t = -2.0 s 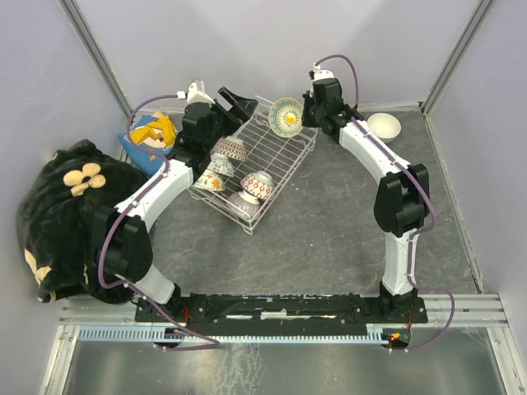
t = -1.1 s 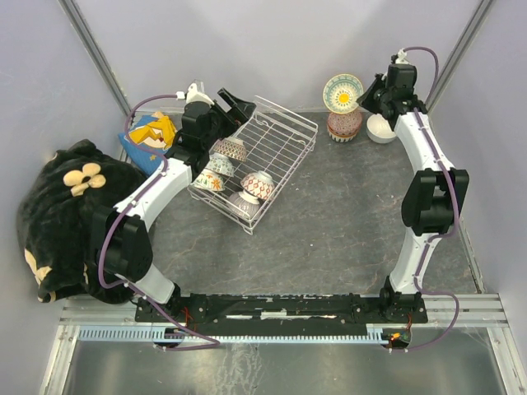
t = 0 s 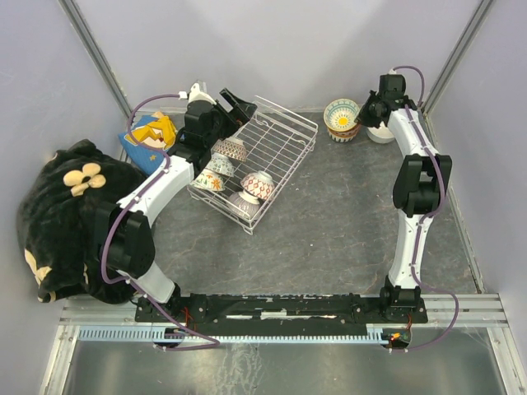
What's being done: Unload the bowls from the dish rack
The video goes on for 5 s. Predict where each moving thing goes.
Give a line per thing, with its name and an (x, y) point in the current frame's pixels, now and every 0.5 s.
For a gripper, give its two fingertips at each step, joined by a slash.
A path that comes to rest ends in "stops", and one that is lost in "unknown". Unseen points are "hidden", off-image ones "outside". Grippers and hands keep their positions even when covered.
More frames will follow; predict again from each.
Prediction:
robot's left gripper: (237, 120)/(254, 106) (237, 119)/(255, 105) (237, 119)/(255, 105) (237, 120)/(255, 105) (235, 121)/(254, 107) (223, 122)/(241, 107) (224, 126)/(242, 111) (225, 127)/(243, 112) (225, 129)/(243, 115) (226, 134)/(244, 120) (225, 136)/(243, 122)
robot's right gripper: (357, 121)/(357, 121) (356, 122)/(356, 122) (354, 120)/(358, 123) (357, 115)/(365, 120) (298, 120)/(314, 116) (257, 138)/(276, 121) (239, 151)/(254, 133) (234, 159)/(246, 141) (235, 160)/(247, 144) stops

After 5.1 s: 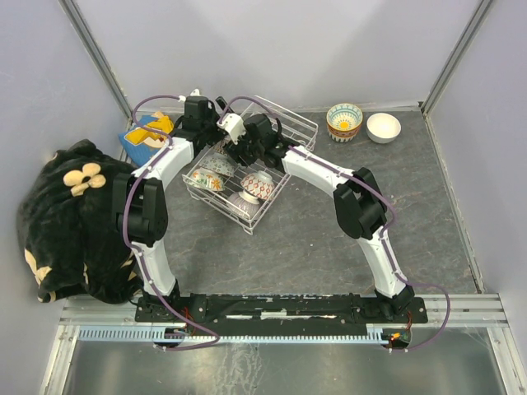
brown lattice bowl: (231, 148) (231, 147) (231, 146) (233, 146) (237, 147) (238, 148) (237, 149) (234, 150) (234, 152) (235, 153) (243, 146)
robot's left gripper: (225, 136)/(243, 122) (226, 134)/(244, 120) (228, 132)/(245, 118) (230, 130)/(247, 116) (233, 130)/(250, 116) (234, 131)/(252, 118) (233, 130)/(251, 117) (231, 129)/(249, 115) (232, 130)/(249, 116) (233, 131)/(251, 117) (237, 130)/(254, 116)
robot's right gripper: (234, 160)/(244, 146) (235, 159)/(243, 147) (235, 156)/(244, 145) (238, 151)/(247, 141) (241, 147)/(250, 138) (245, 145)/(252, 139) (245, 143)/(250, 139) (242, 143)/(247, 140) (241, 145)/(246, 142) (243, 145)/(248, 142) (257, 144)/(262, 141)

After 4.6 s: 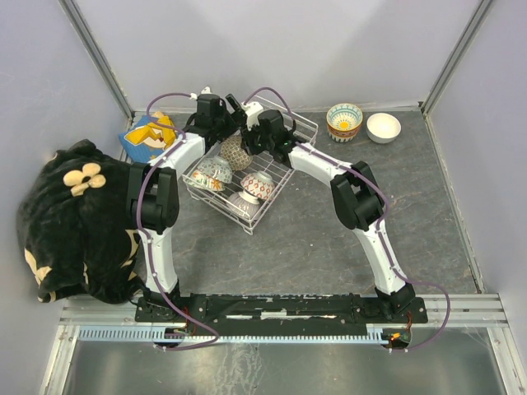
brown lattice bowl: (236, 153) (246, 144) (248, 143) (247, 144) (265, 129) (313, 89) (351, 89) (355, 102) (350, 109) (348, 112) (347, 114)
robot's left gripper: (234, 131)/(251, 117) (238, 130)/(255, 116) (237, 130)/(254, 116) (229, 120)/(246, 105) (223, 121)/(240, 106) stops
robot's right gripper: (243, 145)/(249, 142) (258, 142)/(264, 140) (259, 141)/(263, 139) (258, 139)/(260, 139) (274, 127)/(275, 127) (319, 80)/(321, 81) (376, 96)/(377, 96) (367, 106)/(368, 107) (364, 112)/(365, 112) (363, 113)/(364, 113) (360, 117)/(362, 117)

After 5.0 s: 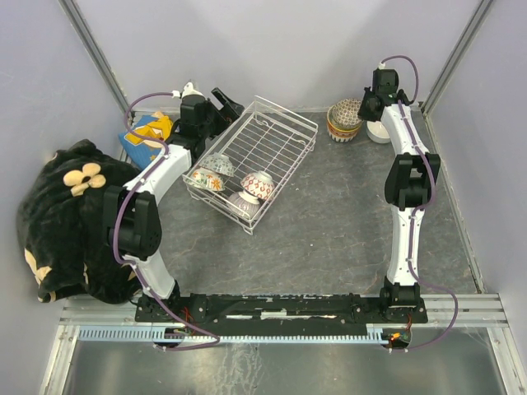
robot's left gripper: (224, 123)/(242, 107) (225, 123)/(242, 108) (225, 123)/(242, 108) (222, 122)/(239, 107) (213, 132)/(231, 116) (212, 140)/(230, 124) (213, 144)/(230, 128) (212, 148)/(229, 132) (208, 148)/(225, 131) (203, 148)/(220, 131) (188, 150)/(209, 136)
robot's right gripper: (361, 117)/(362, 117) (358, 113)/(363, 115) (360, 108)/(369, 111) (319, 104)/(335, 102) (252, 148)/(265, 137) (227, 176)/(236, 162) (223, 178)/(232, 164) stops

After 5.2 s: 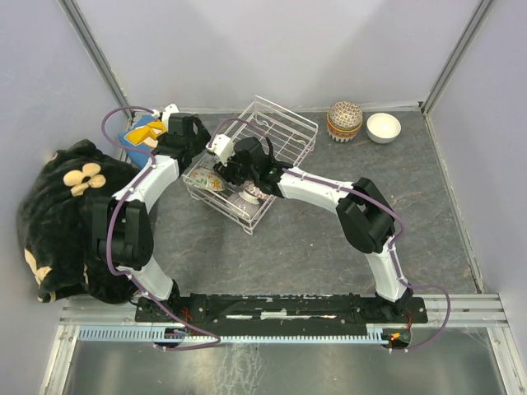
robot's left gripper: (184, 152)/(206, 139) (185, 155)/(208, 144) (186, 160)/(210, 150) (189, 161)/(213, 151) (193, 158)/(216, 148) (195, 156)/(218, 147) (196, 155)/(219, 145) (198, 152)/(221, 143) stops
robot's right gripper: (222, 177)/(230, 165) (223, 176)/(231, 164) (224, 175)/(231, 164) (224, 171)/(232, 160) (225, 165)/(234, 155) (226, 164)/(234, 155) (225, 161)/(234, 152) (227, 159)/(235, 151) (231, 159)/(239, 152) stops

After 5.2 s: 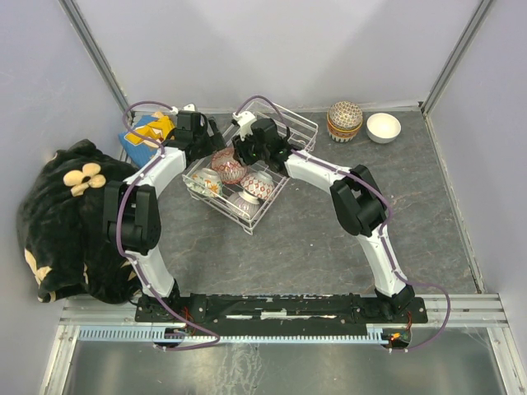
grey bowl with red patterned interior: (229, 165) (231, 164) (231, 157) (232, 156) (233, 156) (233, 156) (233, 156) (234, 154) (248, 136) (289, 90) (349, 86)
robot's left gripper: (201, 154)/(224, 144) (200, 154)/(223, 144) (199, 151)/(222, 141) (196, 150)/(219, 140) (193, 145)/(217, 134) (193, 145)/(217, 134) (194, 143)/(217, 133) (192, 142)/(215, 131) (191, 138)/(214, 127) stops
robot's right gripper: (235, 157)/(242, 152) (236, 155)/(243, 150) (239, 154)/(245, 149) (240, 152)/(247, 148) (242, 144)/(249, 142) (245, 153)/(252, 151) (245, 154)/(249, 153) (247, 153)/(247, 153) (259, 139)/(259, 139) (297, 89)/(297, 89) (373, 91)/(373, 91)

